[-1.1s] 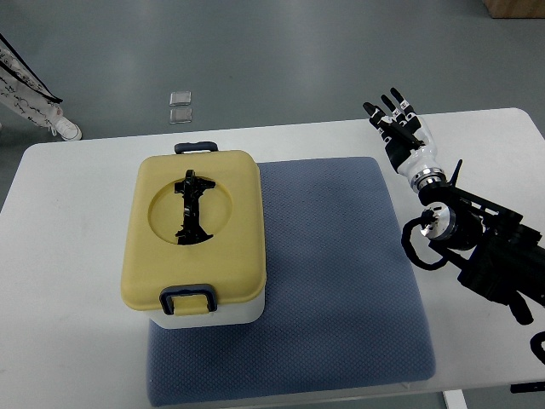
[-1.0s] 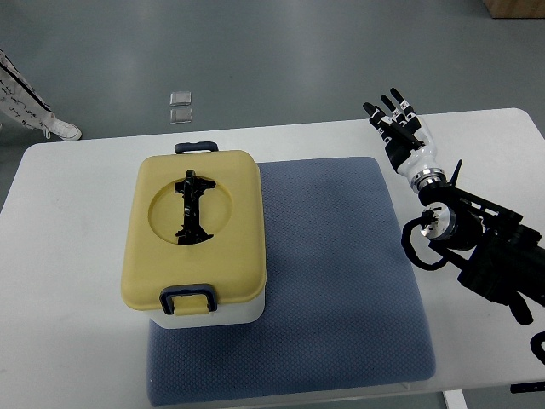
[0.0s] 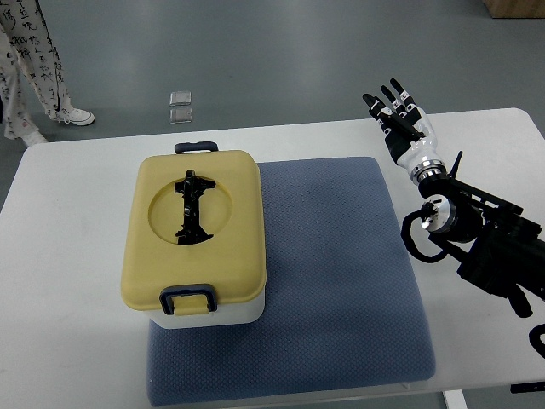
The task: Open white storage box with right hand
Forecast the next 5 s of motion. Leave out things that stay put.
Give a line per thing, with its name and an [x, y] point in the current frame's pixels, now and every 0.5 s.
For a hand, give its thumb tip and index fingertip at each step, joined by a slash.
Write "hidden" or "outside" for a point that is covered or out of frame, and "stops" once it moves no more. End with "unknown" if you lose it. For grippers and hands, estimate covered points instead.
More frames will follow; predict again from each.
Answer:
yellow box lid with black handle: [194, 227] [194, 227] [194, 227] [194, 227] [194, 227] [194, 227] [194, 227] [194, 227] [195, 228] [195, 228] [221, 191]
right robot hand: [381, 113]/[364, 96] [387, 106]/[372, 88] [349, 34]/[367, 7] [262, 69]/[244, 93] [251, 152]/[163, 119] [222, 204]/[137, 193] [218, 209]/[148, 204] [215, 213]/[158, 214] [209, 210]/[170, 216] [203, 207]/[177, 218] [229, 166]/[203, 172]

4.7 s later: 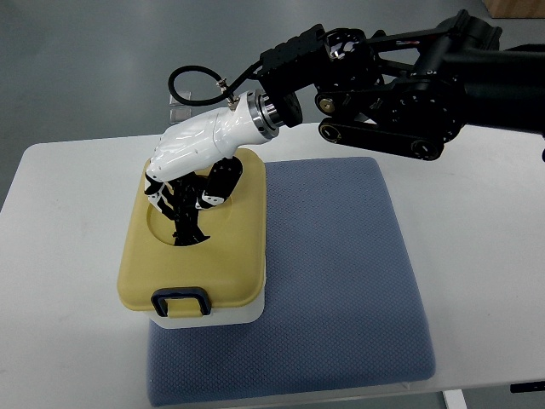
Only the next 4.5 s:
yellow box lid with black handle: [192, 227] [241, 166] [306, 131] [359, 150] [348, 185] [336, 205] stops
right robot hand: [198, 205]/[171, 217] [251, 138]/[224, 140] [321, 102]/[296, 96] [374, 125]/[353, 117] [363, 163]/[343, 156] [348, 191]/[322, 172] [341, 187]/[311, 140] [372, 126]/[349, 84] [425, 81]/[401, 66] [424, 96]/[404, 79]

